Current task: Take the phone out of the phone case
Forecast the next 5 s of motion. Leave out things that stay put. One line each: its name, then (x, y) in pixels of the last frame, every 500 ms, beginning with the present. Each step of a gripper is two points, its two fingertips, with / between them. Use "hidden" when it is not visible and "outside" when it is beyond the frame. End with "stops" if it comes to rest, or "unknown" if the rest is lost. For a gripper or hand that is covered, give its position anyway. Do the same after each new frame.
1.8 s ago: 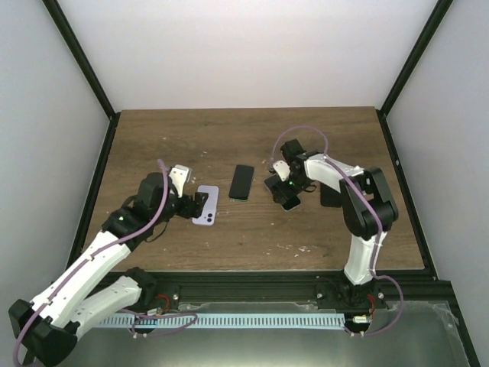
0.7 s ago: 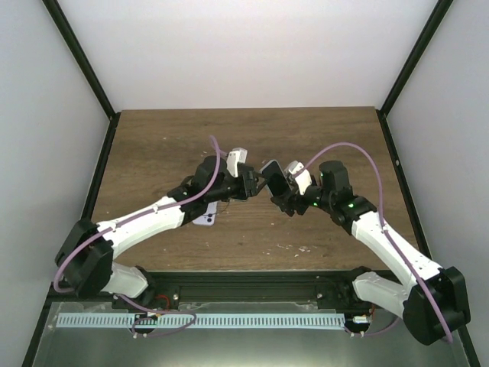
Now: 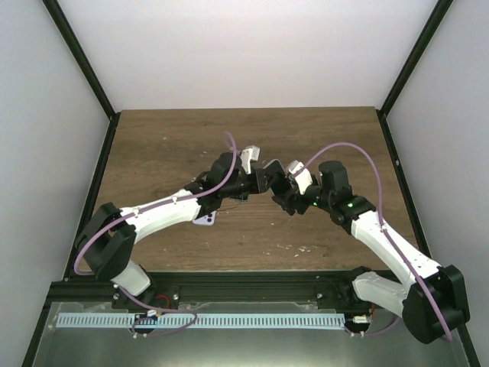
black phone with teal edge: (279, 182) (277, 181) (250, 204) (248, 218) (247, 214) (246, 212) (245, 213) (245, 219) (245, 220) (246, 223) (247, 225)
clear phone case with white ring: (279, 182) (277, 181) (250, 204) (248, 218) (247, 214) (246, 212) (245, 213) (245, 219) (245, 220) (246, 223) (247, 225)
robot's left gripper: (274, 176)/(277, 176) (273, 176)/(274, 176) (248, 196)/(248, 197) (247, 210)/(247, 212) (245, 209)/(245, 210) (243, 207)/(243, 214) (242, 209)/(242, 210) (242, 215)/(242, 216) (242, 215)/(243, 217) (243, 217)/(243, 219) (245, 218)/(245, 220)
robot's right gripper: (274, 197)/(288, 180) (271, 198)/(289, 177) (272, 203)/(277, 183) (268, 229)/(265, 211) (260, 227)/(259, 223) (260, 221)/(260, 218) (259, 222)/(259, 219) (266, 232)/(263, 218) (266, 241)/(263, 231) (266, 245)/(263, 239) (266, 249)/(264, 242)

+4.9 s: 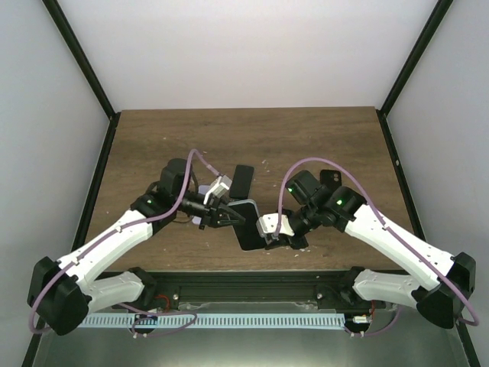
black phone with teal edge: (247, 225) (247, 224) (247, 220) (246, 213) (246, 206) (248, 204) (251, 202) (258, 205) (269, 206) (282, 205) (286, 206)
clear phone case with white ring: (247, 225) (247, 224) (247, 220) (246, 213) (246, 206) (248, 204) (251, 202) (258, 205) (270, 206) (282, 205) (286, 206)
robot's left gripper: (245, 219)/(245, 220) (246, 218)/(245, 219) (245, 215)/(245, 216) (244, 200)/(244, 201) (245, 202)/(245, 203) (247, 200)/(247, 201) (250, 200)/(249, 201) (253, 195)/(257, 199) (237, 172)/(251, 176) (265, 207)/(277, 219) (272, 212)/(282, 223)
robot's right gripper: (266, 248)/(264, 242) (266, 249)/(263, 241) (264, 244)/(262, 237) (263, 219)/(263, 212) (257, 217)/(258, 204) (253, 209)/(254, 195) (252, 203)/(250, 193) (257, 210)/(258, 209) (274, 205)/(275, 205) (286, 206)/(286, 206) (287, 208)/(288, 209)

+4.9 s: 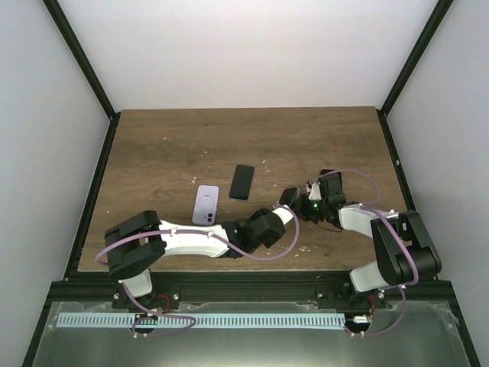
black phone with teal edge: (286, 206) (285, 206) (284, 206) (283, 205) (284, 205) (283, 199) (275, 191) (262, 189) (266, 184) (264, 182) (260, 183)
clear phone case with white ring: (287, 206) (286, 206) (286, 206) (286, 206) (286, 205) (289, 203) (299, 197) (316, 190) stops
robot's left gripper: (271, 212)/(281, 223) (278, 211)/(286, 221) (278, 210)/(286, 221) (278, 211)/(284, 221) (280, 215)/(282, 217) (280, 213)/(281, 215) (267, 191)/(269, 192) (262, 195)/(263, 195) (267, 193)/(268, 194) (258, 193)/(260, 195) (253, 193)/(263, 202)
robot's right gripper: (287, 209)/(288, 209) (287, 208)/(288, 209) (287, 208)/(288, 209) (287, 208)/(288, 209) (287, 207)/(288, 208) (288, 207)/(288, 207) (300, 197)/(301, 198) (318, 191)/(319, 191) stops

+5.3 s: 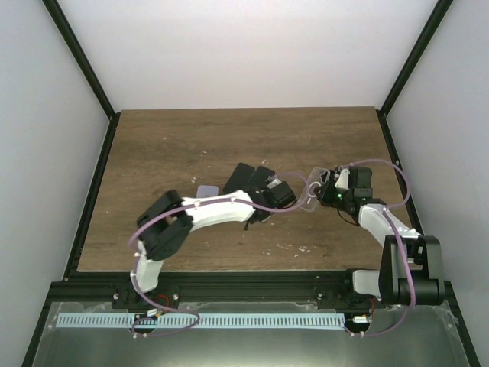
clear phone case with white ring: (314, 189) (307, 176) (324, 187) (332, 183) (323, 187) (317, 191) (309, 194) stops
black phone case: (331, 188) (331, 188) (333, 188) (343, 187) stops
robot's left gripper: (250, 194)/(262, 204) (231, 186)/(248, 198) (216, 193)/(234, 205) (214, 189)/(233, 202) (214, 190)/(233, 202) (214, 190)/(234, 202) (210, 190)/(234, 202) (188, 196)/(215, 200) (194, 195)/(220, 197) (194, 200)/(219, 202) (195, 203)/(216, 205)
robot's right gripper: (315, 190)/(316, 190) (305, 182)/(307, 182) (331, 189)/(332, 190) (332, 183)/(334, 183) (320, 187)/(324, 188) (319, 184)/(328, 187) (318, 183)/(329, 185) (324, 157)/(350, 151) (314, 170)/(336, 164) stops

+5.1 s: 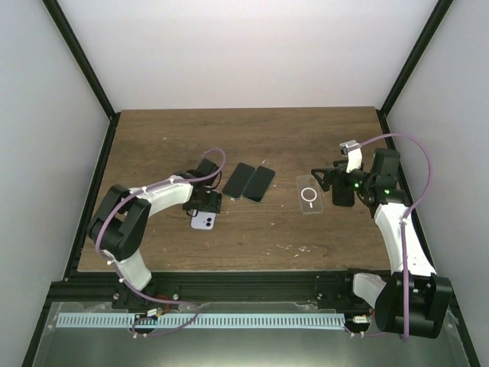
phone in lavender case: (206, 209) (231, 218) (241, 226) (246, 233) (245, 233) (244, 225) (256, 213) (255, 202) (255, 204) stops
robot's left gripper: (196, 205)/(217, 207) (225, 210)/(244, 217) (238, 219)/(254, 226) (244, 226)/(257, 231) (244, 228)/(257, 232) (230, 205)/(246, 211) (218, 202)/(230, 210) (234, 205)/(240, 218) (248, 201)/(250, 209) (252, 201)/(253, 205) (253, 202)/(254, 204)
robot's right gripper: (312, 171)/(334, 163) (307, 182)/(318, 170) (276, 218)/(275, 198) (266, 229)/(262, 214) (265, 226)/(263, 221) (268, 220)/(267, 217) (280, 217)/(280, 214) (273, 215)/(273, 212) (273, 218)/(272, 216) stops

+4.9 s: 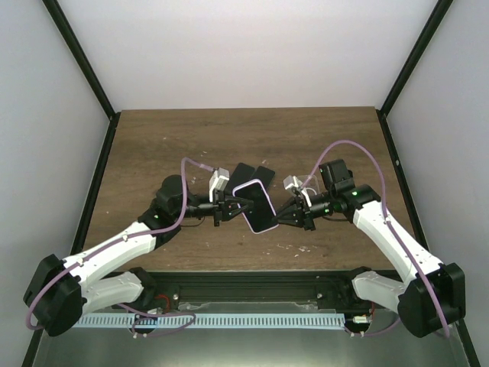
phone in lavender case: (256, 206) (256, 212) (255, 220) (257, 221) (259, 222) (258, 215) (257, 207) (257, 197) (260, 195) (262, 199) (262, 203)
robot's left gripper: (253, 202)/(254, 204) (252, 209)/(252, 210) (253, 215)/(253, 216) (254, 214)/(254, 215) (258, 215)/(258, 217) (258, 211)/(258, 212) (257, 200)/(257, 201) (257, 192)/(257, 193) (261, 189)/(261, 190) (260, 193)/(262, 195) (234, 193)/(246, 194)
robot's right gripper: (273, 220)/(273, 217) (276, 228)/(274, 215) (274, 244)/(271, 230) (275, 243)/(273, 236) (275, 246)/(273, 240) (271, 238)/(270, 233) (267, 229)/(267, 222) (266, 211)/(268, 202) (265, 202)/(266, 192) (267, 213)/(267, 212) (270, 211)/(271, 211)

